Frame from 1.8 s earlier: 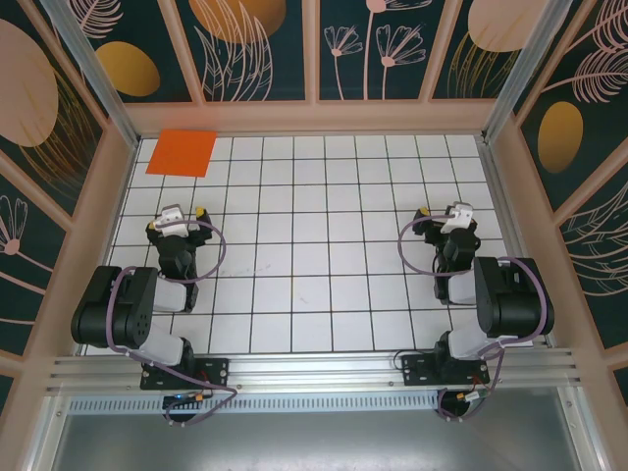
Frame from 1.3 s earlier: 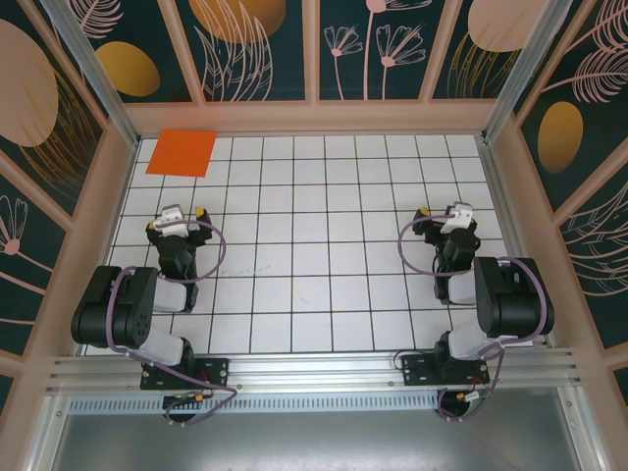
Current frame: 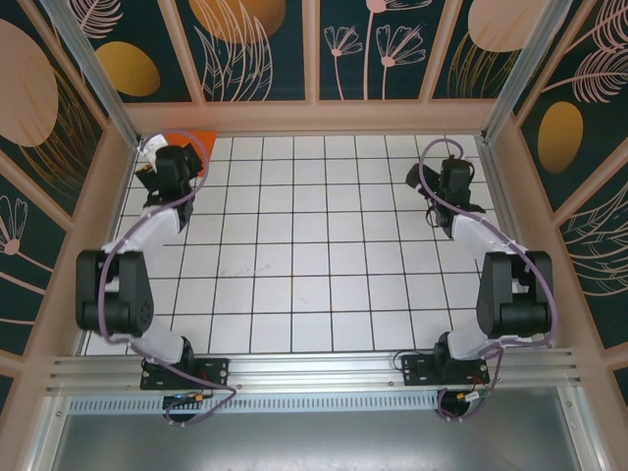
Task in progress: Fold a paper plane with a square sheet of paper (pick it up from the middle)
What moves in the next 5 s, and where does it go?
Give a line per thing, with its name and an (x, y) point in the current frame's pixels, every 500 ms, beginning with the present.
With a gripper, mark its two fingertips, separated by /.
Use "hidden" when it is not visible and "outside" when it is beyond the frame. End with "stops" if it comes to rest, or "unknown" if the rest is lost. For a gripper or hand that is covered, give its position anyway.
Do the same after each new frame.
orange paper sheet: (182, 153) (182, 153) (182, 153) (185, 155) (228, 185) (237, 199) (247, 212) (266, 225) (298, 239) (329, 253) (336, 256)
robot's left gripper: (148, 167)/(181, 151) (184, 153)/(208, 138) (196, 166)/(215, 152) (199, 173)/(218, 160) (235, 211)/(254, 200) (252, 243)/(276, 234) (197, 208)/(225, 190) (192, 215)/(222, 198) (193, 213)/(223, 198) (197, 211)/(226, 194) (200, 216)/(228, 199)
robot's right gripper: (418, 172)/(445, 189) (385, 185)/(410, 201) (382, 188)/(407, 204) (384, 187)/(410, 203) (386, 195)/(411, 213) (362, 199)/(385, 210) (272, 208)/(290, 210) (269, 213)/(287, 214) (341, 248)/(362, 249) (320, 243)/(351, 233) (322, 262)/(350, 246)

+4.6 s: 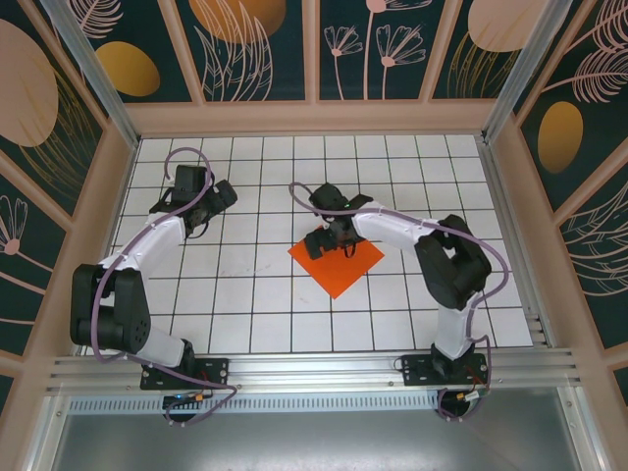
orange paper sheet: (336, 256) (336, 256) (336, 255) (327, 253) (319, 246) (324, 242) (330, 242) stops
robot's left gripper: (198, 211)/(226, 194) (200, 216)/(228, 199) (201, 217)/(229, 200) (203, 218)/(231, 200) (219, 218)/(243, 200) (241, 229)/(259, 211) (278, 233)/(291, 222) (291, 236)/(302, 228) (292, 235)/(303, 226) (297, 230)/(307, 222) (302, 230)/(311, 224)
robot's right gripper: (317, 250)/(347, 238) (322, 262)/(350, 246) (324, 261)/(349, 247) (329, 253)/(342, 248) (312, 239)/(319, 241) (324, 236)/(343, 242) (331, 235)/(351, 240) (334, 239)/(354, 242) stops

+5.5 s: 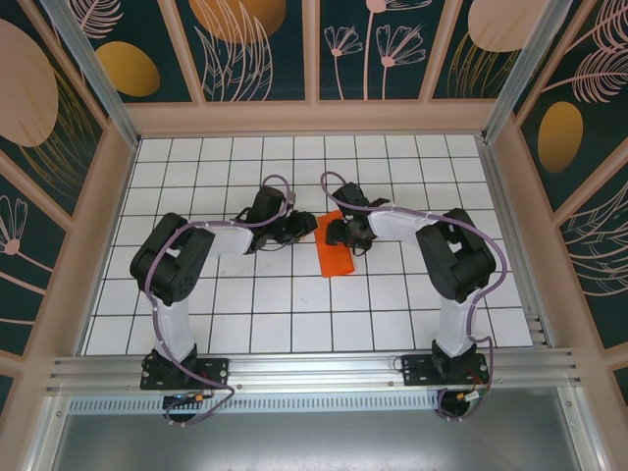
robot's right gripper: (335, 242)/(356, 245) (335, 243)/(356, 245) (335, 244)/(356, 245) (335, 244)/(356, 245) (335, 244)/(356, 245) (335, 244)/(356, 246) (335, 244)/(356, 246) (335, 244)/(356, 246) (335, 244)/(356, 245) (335, 235)/(357, 239) (331, 225)/(334, 226)

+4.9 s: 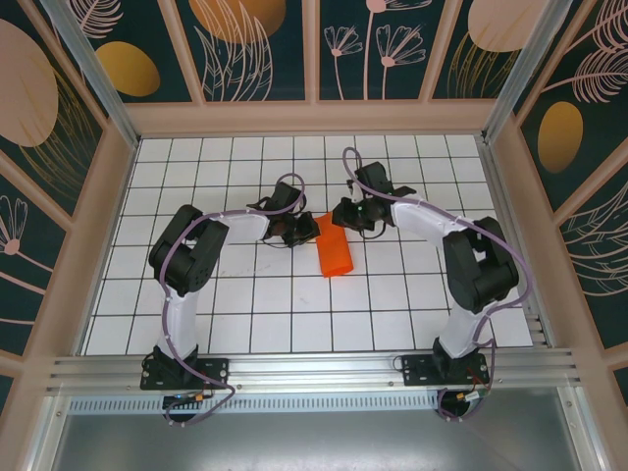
robot's right gripper: (334, 221)/(340, 222) (330, 234)/(330, 234) (336, 238)/(337, 238) (349, 241)/(350, 241) (334, 228)/(335, 228) (343, 232)/(344, 232) (330, 219)/(330, 219) (335, 219)/(336, 219) (350, 208)/(350, 209) (336, 212)/(337, 212) (340, 208)/(341, 208)

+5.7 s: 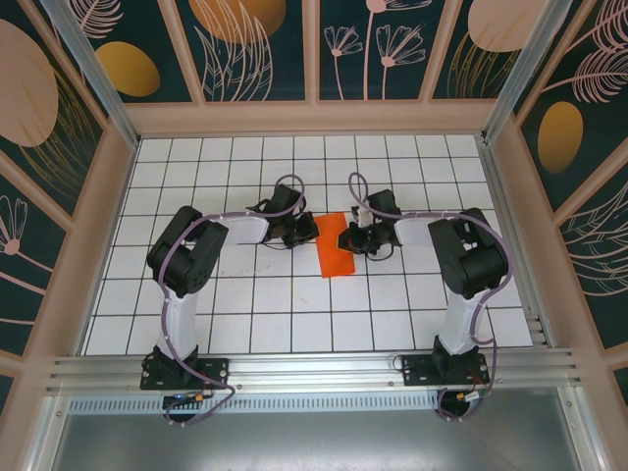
orange paper sheet: (335, 245) (335, 245) (335, 245) (335, 245) (332, 245) (323, 243) (305, 239) (302, 239) (310, 243) stops
robot's left gripper: (315, 237)/(315, 236) (315, 236)/(315, 236) (314, 236)/(315, 236) (314, 236)/(315, 236) (313, 226)/(319, 224) (284, 217)/(294, 213) (246, 239)/(272, 223) (256, 237)/(280, 221) (278, 237)/(293, 227) (312, 252)/(315, 250) (318, 253)/(319, 252)
robot's right gripper: (338, 246)/(338, 247) (346, 254)/(347, 254) (342, 258)/(342, 258) (355, 272)/(356, 273) (347, 249)/(347, 250) (335, 258)/(336, 259) (301, 245)/(301, 246) (314, 223)/(315, 223) (331, 232)/(332, 232) (331, 245)/(331, 245) (324, 248)/(325, 248)

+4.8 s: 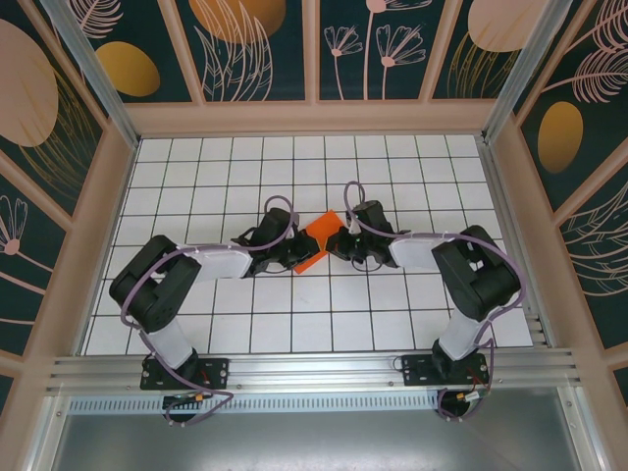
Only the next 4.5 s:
robot's left gripper: (318, 250)/(319, 249) (317, 256)/(318, 255) (315, 259)/(316, 258) (314, 260)/(315, 259) (314, 260)/(314, 259) (314, 259)/(314, 259) (316, 256)/(316, 255) (325, 250)/(325, 250) (318, 256)/(319, 255) (303, 264)/(304, 264)
robot's right gripper: (326, 247)/(326, 248) (323, 246)/(323, 247) (322, 250)/(323, 250) (322, 250)/(323, 251) (346, 233)/(346, 233) (342, 226)/(342, 226) (332, 243)/(332, 244) stops

